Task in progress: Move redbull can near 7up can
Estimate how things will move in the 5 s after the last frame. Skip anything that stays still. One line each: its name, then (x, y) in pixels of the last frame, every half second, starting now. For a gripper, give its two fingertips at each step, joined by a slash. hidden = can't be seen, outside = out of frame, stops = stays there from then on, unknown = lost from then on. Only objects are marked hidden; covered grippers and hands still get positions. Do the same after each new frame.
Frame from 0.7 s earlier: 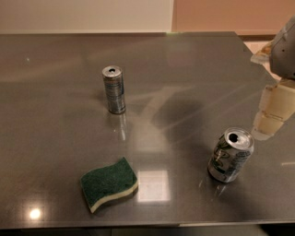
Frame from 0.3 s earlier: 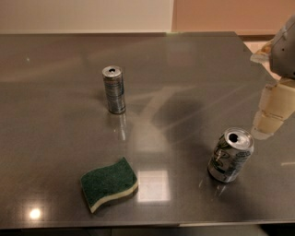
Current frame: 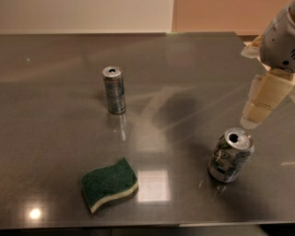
slim silver Red Bull can: (115, 90) (115, 90) (115, 90) (115, 90) (115, 90) (115, 90) (115, 90) (115, 90) (115, 90) (116, 89) (123, 86)
robot gripper: (247, 124)/(244, 53) (216, 107)/(218, 47) (185, 99)/(193, 47) (158, 97)/(171, 50) (143, 97)/(158, 52) (130, 97)/(146, 53) (118, 96)/(134, 54) (110, 96)/(125, 55) (107, 91)/(118, 64) (108, 86)/(115, 71) (115, 83)/(121, 68)

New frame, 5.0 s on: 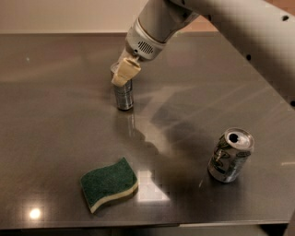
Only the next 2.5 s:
slim silver Red Bull can: (123, 86) (138, 88) (157, 93) (175, 102) (186, 113) (195, 118)
robot gripper: (115, 83)/(121, 68) (132, 85)/(136, 69) (151, 89)/(155, 73) (169, 97)/(172, 81) (180, 107)/(183, 92) (188, 112)/(191, 96)

